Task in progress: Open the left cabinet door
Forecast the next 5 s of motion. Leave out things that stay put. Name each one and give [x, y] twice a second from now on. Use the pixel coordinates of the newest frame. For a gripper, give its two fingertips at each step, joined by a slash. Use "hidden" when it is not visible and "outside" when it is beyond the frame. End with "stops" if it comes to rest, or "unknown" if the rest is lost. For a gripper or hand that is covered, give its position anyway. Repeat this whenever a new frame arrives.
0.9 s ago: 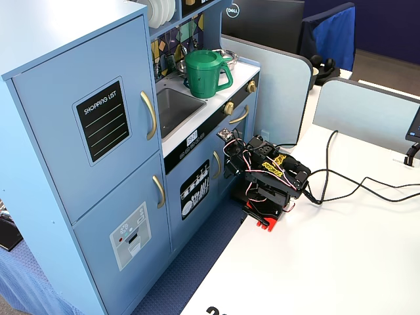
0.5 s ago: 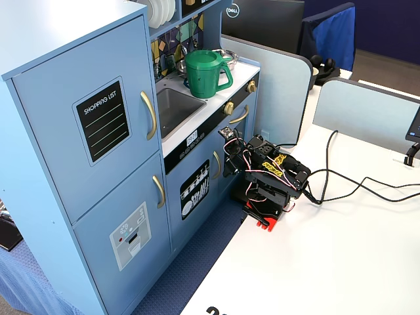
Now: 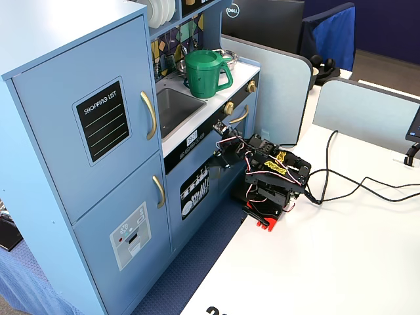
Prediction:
blue cabinet door with shopping list: [98, 117] [98, 117] [98, 117] [98, 117] [98, 117] [98, 117] [106, 120] [108, 121] [109, 121] [110, 122] [117, 129]
black robot gripper: [203, 166]/[205, 163] [187, 146]/[188, 140] [167, 133]/[169, 121] [163, 128]/[165, 116] [158, 133]/[159, 118] [146, 142]/[146, 128] [155, 154]/[152, 135] [163, 145]/[162, 128] [171, 137]/[172, 122] [174, 133]/[176, 119] [169, 150]/[167, 133]

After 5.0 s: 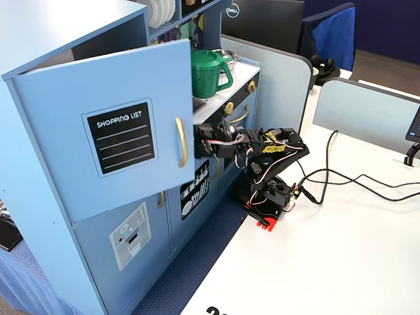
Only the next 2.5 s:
blue cabinet door with shopping list: [117, 129] [122, 141] [123, 146] stops
black robot gripper: [169, 150]/[167, 133] [183, 185]/[179, 170] [186, 172]/[183, 161] [204, 168]/[203, 162] [219, 179]/[219, 175] [221, 179]/[222, 175]

